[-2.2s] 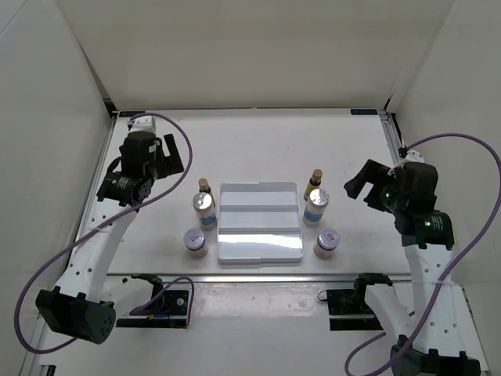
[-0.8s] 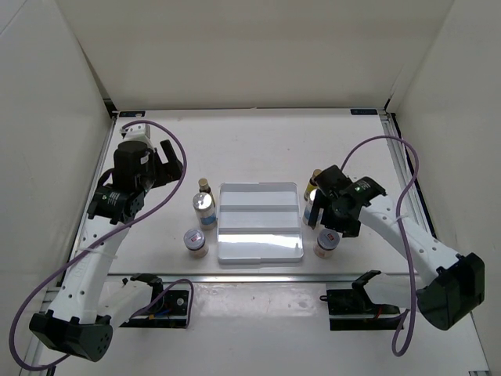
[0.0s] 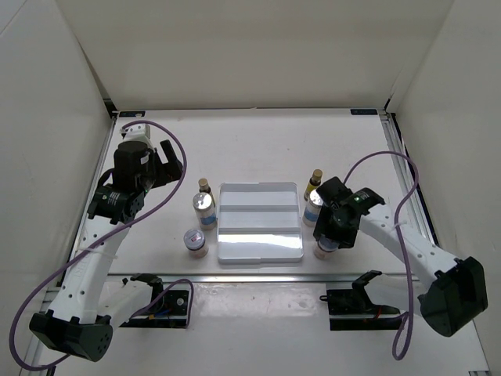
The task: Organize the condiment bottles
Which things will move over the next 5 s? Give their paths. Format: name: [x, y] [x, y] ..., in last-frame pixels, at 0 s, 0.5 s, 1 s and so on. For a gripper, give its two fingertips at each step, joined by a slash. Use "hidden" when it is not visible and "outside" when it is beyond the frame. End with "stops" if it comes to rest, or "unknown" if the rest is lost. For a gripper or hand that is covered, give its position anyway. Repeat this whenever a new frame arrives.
short spice jar with silver lid: [326, 244] [305, 242] [288, 240] stops
short spice jar with silver lid: [196, 243] [196, 243] [196, 243] [196, 243] [196, 243] [196, 243] [195, 240] [197, 234] [217, 234] [234, 236] [237, 236]
robot's left gripper: [153, 171]/[180, 164] [153, 171]/[180, 164] [152, 173]/[179, 165] [159, 184]/[185, 175] [172, 234]/[195, 222] [180, 246]/[203, 233] [185, 246]/[203, 237] [185, 232]/[203, 224] [207, 233]/[227, 228] [226, 237]/[246, 236] [228, 236]/[249, 234]
robot's right gripper: [318, 239]/[338, 246] [294, 238]/[315, 240] [278, 234]/[298, 235] [271, 238]/[299, 239] [271, 229]/[300, 230] [273, 231]/[302, 232] [277, 232]/[306, 234] [279, 231]/[308, 233] [283, 233]/[312, 236] [290, 233]/[319, 236] [305, 218]/[335, 223]

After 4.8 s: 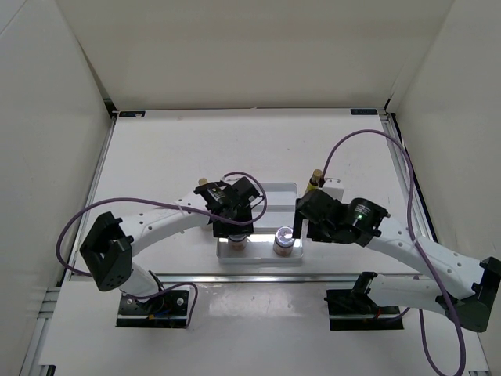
tall shaker with blue label: hidden [315, 208] [315, 208] [316, 208] [316, 208] [318, 208] [319, 206] [303, 207] [290, 209] stops
robot's left gripper: [228, 236]/[248, 234] [226, 237]/[253, 235] [213, 202]/[242, 199] [159, 197]/[188, 189] [156, 206]/[185, 199] [153, 207]/[181, 201] [153, 207]/[182, 200] [153, 207]/[182, 201] [154, 207]/[182, 200] [155, 206]/[183, 200] [175, 206]/[202, 202]
robot's right gripper: [297, 231]/[327, 234] [311, 203]/[341, 207] [305, 204]/[329, 206] [317, 199]/[321, 199] [307, 195]/[337, 197] [311, 203]/[332, 205] [314, 203]/[333, 205] [303, 200]/[323, 199] [285, 203]/[304, 200] [281, 207]/[300, 204] [282, 200]/[312, 198]

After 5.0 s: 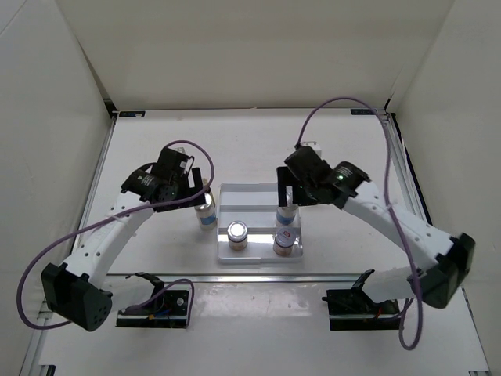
tall shaker with blue label: [205, 211] [205, 211] [206, 209] [215, 189] [230, 206] stops
robot's left gripper: [175, 206]/[202, 202] [190, 205]/[216, 202] [194, 204]/[213, 203] [201, 183]/[221, 182] [219, 200]/[238, 199] [218, 200]/[242, 200] [205, 180]/[233, 180] [158, 189]/[187, 189] stops
robot's right gripper: [282, 200]/[312, 198] [291, 209]/[321, 207] [292, 209]/[321, 208] [293, 213]/[323, 211] [298, 214]/[328, 213] [301, 215]/[331, 214] [317, 192]/[343, 194] [309, 179]/[327, 180] [311, 180]/[321, 180] [314, 178]/[322, 179] [309, 177]/[317, 176]

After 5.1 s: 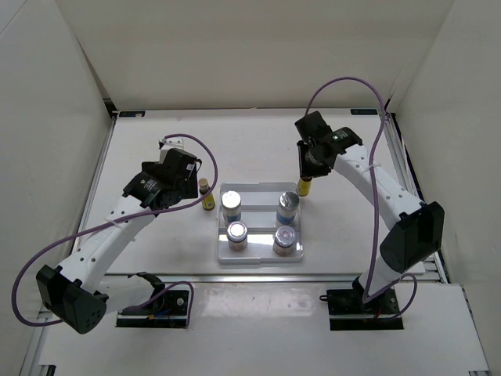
small bottle with yellow label: [305, 180] [289, 182] [283, 187] stops
small bottle with yellow label: [206, 194] [206, 194] [206, 194] [206, 194] [206, 194] [205, 193] [209, 185] [233, 179] [234, 183] stops
robot's left gripper: [157, 189]/[186, 188] [157, 189]/[186, 188] [157, 189]/[186, 188] [163, 189]/[192, 189] [184, 181]/[211, 181] [198, 181]/[206, 181] [200, 168]/[210, 167] [225, 166]/[234, 166] [221, 169]/[243, 170] [187, 147]/[218, 146] [133, 180]/[165, 174]
robot's right gripper: [305, 176]/[313, 175] [290, 175]/[299, 175] [278, 181]/[297, 178] [291, 156]/[321, 154] [317, 190]/[348, 188] [328, 196]/[360, 193] [337, 201]/[369, 198] [337, 207]/[369, 204] [338, 211]/[370, 208] [345, 208]/[379, 207] [374, 203]/[411, 211]

